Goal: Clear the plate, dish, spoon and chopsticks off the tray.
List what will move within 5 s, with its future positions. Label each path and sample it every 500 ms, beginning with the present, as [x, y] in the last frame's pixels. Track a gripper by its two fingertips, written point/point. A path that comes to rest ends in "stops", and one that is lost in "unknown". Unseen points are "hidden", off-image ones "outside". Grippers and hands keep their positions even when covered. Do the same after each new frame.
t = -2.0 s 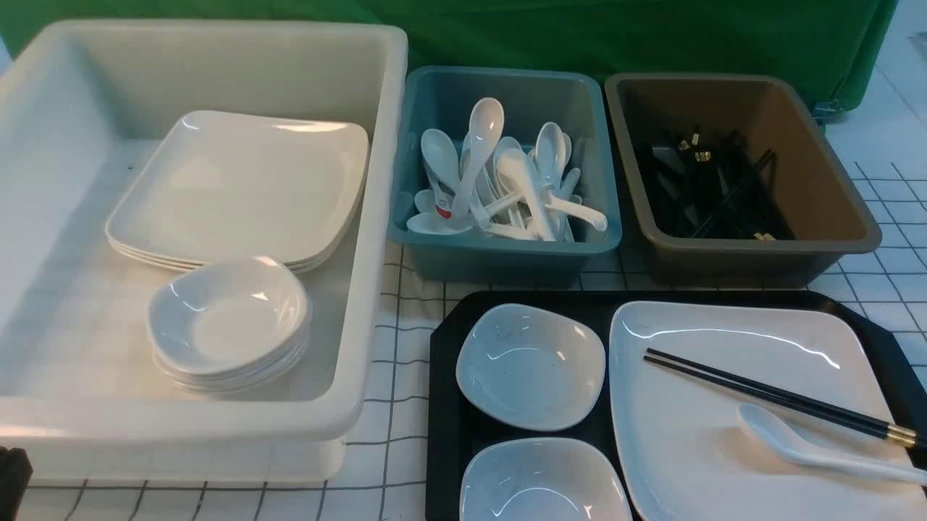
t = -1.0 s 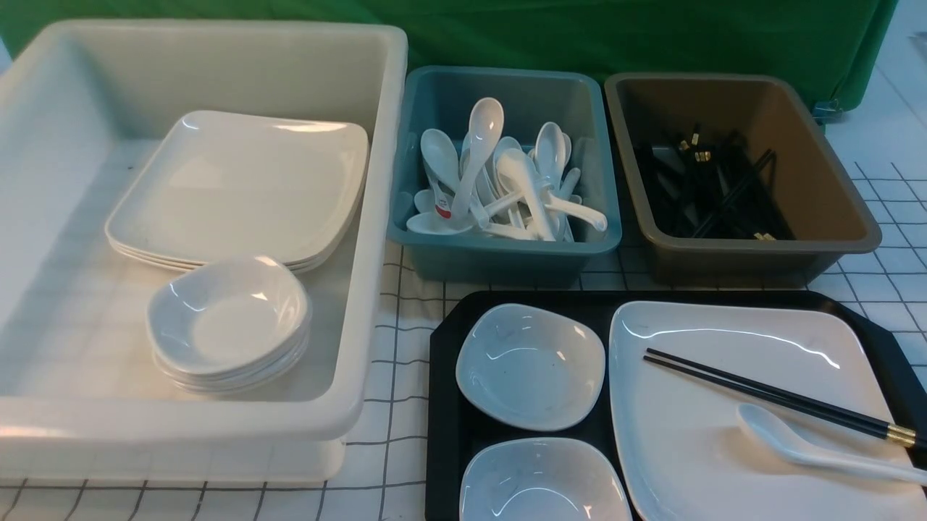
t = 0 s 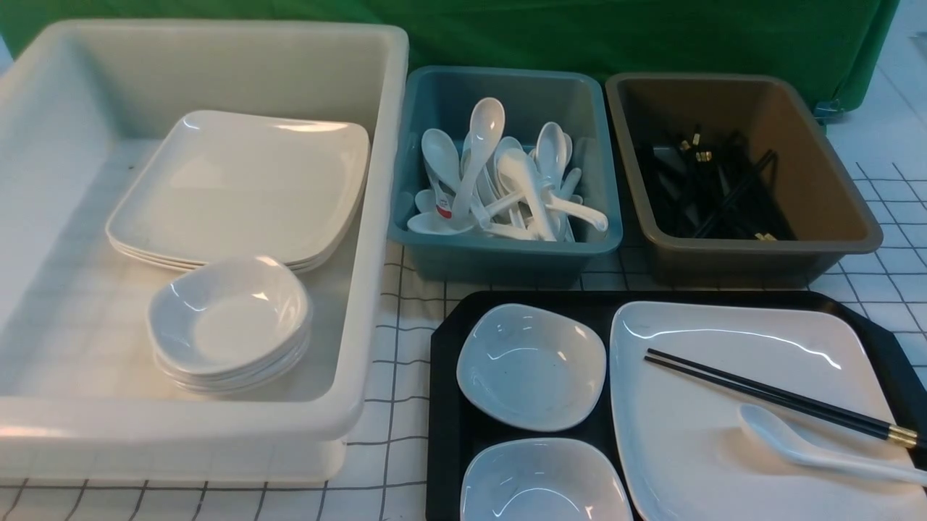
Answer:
white soup spoon: [826, 447] [826, 447] [826, 447] [826, 447] [826, 446] [831, 462] [723, 239] [588, 170] [465, 213] stops
robot's left gripper: outside [213, 327]/[213, 327] [462, 398]/[462, 398] [592, 410]/[592, 410] [589, 407]/[590, 408] [591, 397]/[592, 398] [518, 228]/[519, 228] [490, 139]/[491, 139] [489, 189]/[490, 189] [587, 311]/[588, 312] [626, 375]/[628, 376]
robot's right gripper: outside outside [858, 435]/[860, 434] [834, 468]/[866, 444] [811, 478]/[837, 452] [826, 499]/[837, 487] [711, 277]/[723, 270] [563, 96]/[577, 94] [575, 122]/[598, 118] [791, 281]/[805, 273] [814, 415]/[847, 382]

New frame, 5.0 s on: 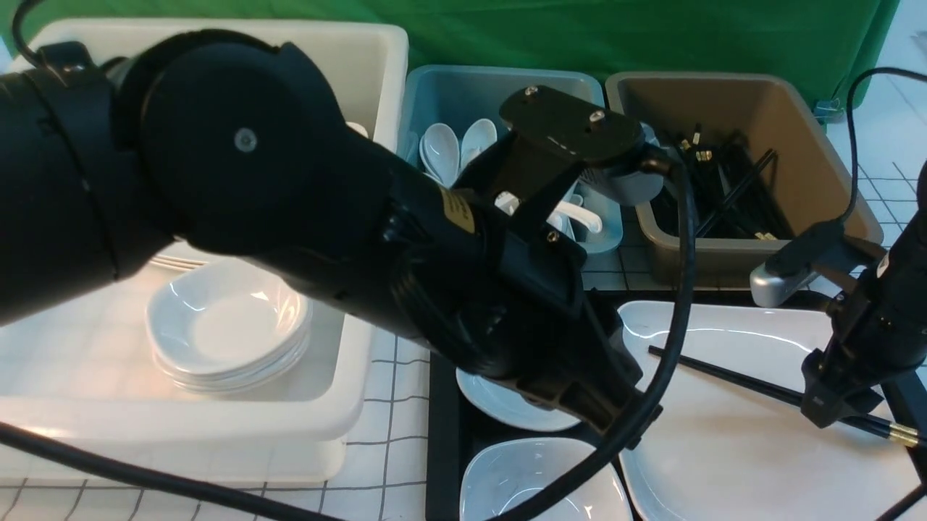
pair of black chopsticks: [791, 397] [795, 402] [800, 408] [811, 211] [759, 84] [717, 191] [704, 198] stops
small white dish: [545, 498] [545, 498] [545, 498] [545, 498] [545, 498] [545, 498] [545, 498] [545, 498] [546, 502] [547, 509] [578, 441]
robot's left gripper: [626, 375]/[628, 376] [623, 374]/[624, 375] [626, 361]/[628, 361] [657, 208]/[658, 209] [660, 162]/[661, 162] [602, 307]/[603, 308] [551, 373]/[552, 374] [499, 428]/[527, 460] [483, 438]/[517, 482] [498, 487]/[511, 501] [524, 434]/[526, 436]
robot's right gripper: [814, 415]/[847, 382] [822, 428]/[830, 419] [833, 445]/[838, 434] [826, 257]/[834, 246] [755, 111]/[766, 105] [734, 169]/[762, 161] [819, 153]/[822, 152] [890, 326]/[892, 324] [910, 348]/[912, 346] [907, 348]/[911, 345] [901, 336]/[906, 332]

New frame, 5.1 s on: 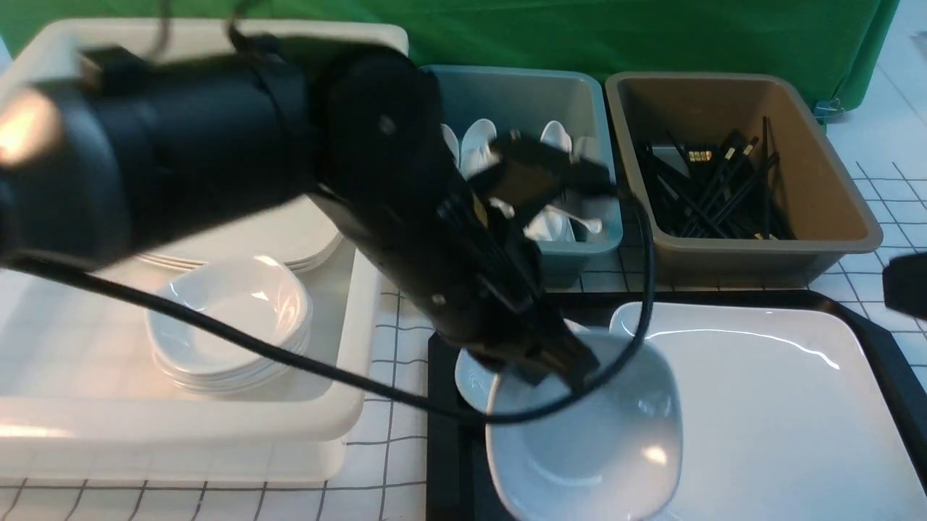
small white dish: [584, 427] [340, 218] [197, 251] [213, 304] [229, 310] stops
small white dish: [530, 368] [530, 368] [530, 368] [530, 368] [530, 368] [530, 369] [530, 370] [529, 339] [382, 75] [231, 164] [211, 297]
robot's left gripper: [538, 380]/[541, 382] [215, 163]/[219, 162] [145, 267]/[150, 265] [79, 280]/[133, 263] [354, 222]/[355, 223] [565, 391]/[589, 426] [548, 395]/[572, 452] [568, 385]/[570, 390] [448, 39]/[451, 42] [209, 227]/[212, 228] [243, 257]/[267, 267]
robot's right gripper: [890, 298]/[894, 294] [752, 152]/[753, 151] [510, 245]/[511, 243] [528, 239]/[529, 237] [800, 238]/[801, 238] [892, 323]/[892, 323] [872, 322]/[873, 322] [865, 309]/[865, 309] [809, 141]/[810, 141] [478, 215]/[478, 215] [486, 201]/[486, 201]

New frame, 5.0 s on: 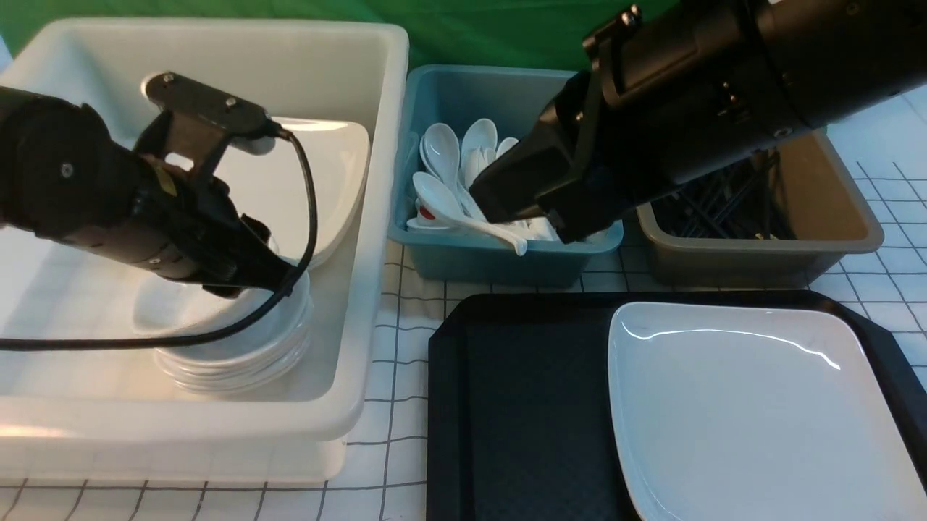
white square plate: [762, 426] [762, 426] [762, 426] [762, 426] [763, 427] [754, 418] [698, 352] [592, 213] [338, 72] [175, 77] [215, 142]
robot's left gripper: [243, 257]/[267, 267] [364, 219]/[385, 223] [626, 295]/[639, 299] [606, 326]/[653, 343] [617, 323]/[654, 335] [644, 305]/[654, 308] [661, 182]/[664, 184] [585, 46]/[589, 48] outside outside [74, 123]/[76, 120]
robot's right gripper: [486, 201]/[486, 201] [695, 161]/[695, 161] outside outside outside outside outside outside [706, 35]/[706, 35] [551, 17]/[552, 16] [476, 8]/[477, 8]

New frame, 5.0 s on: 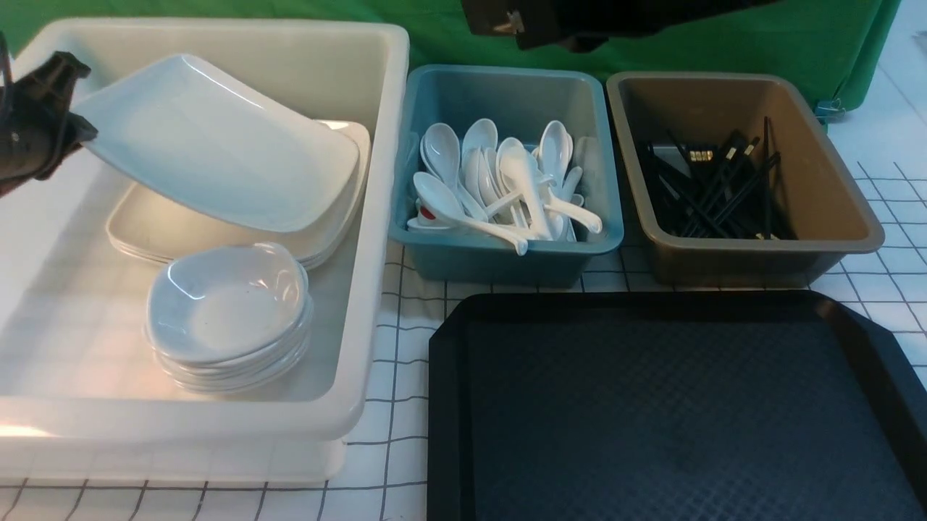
white square plate: [217, 146] [229, 158] [235, 175] [239, 184] stops
robot's left gripper: [75, 124]/[77, 121] [96, 175]/[106, 165] [76, 200]/[124, 165] [69, 38]/[76, 36] [263, 43]/[263, 43] [153, 387]/[154, 387] [137, 391]/[138, 391] [133, 390]/[135, 391] [59, 401]/[60, 401] [22, 464]/[24, 464] [35, 463]/[37, 464]
robot's right gripper: [476, 9]/[476, 9] [474, 17]/[474, 17] [489, 39]/[490, 39] outside outside outside outside outside outside outside outside

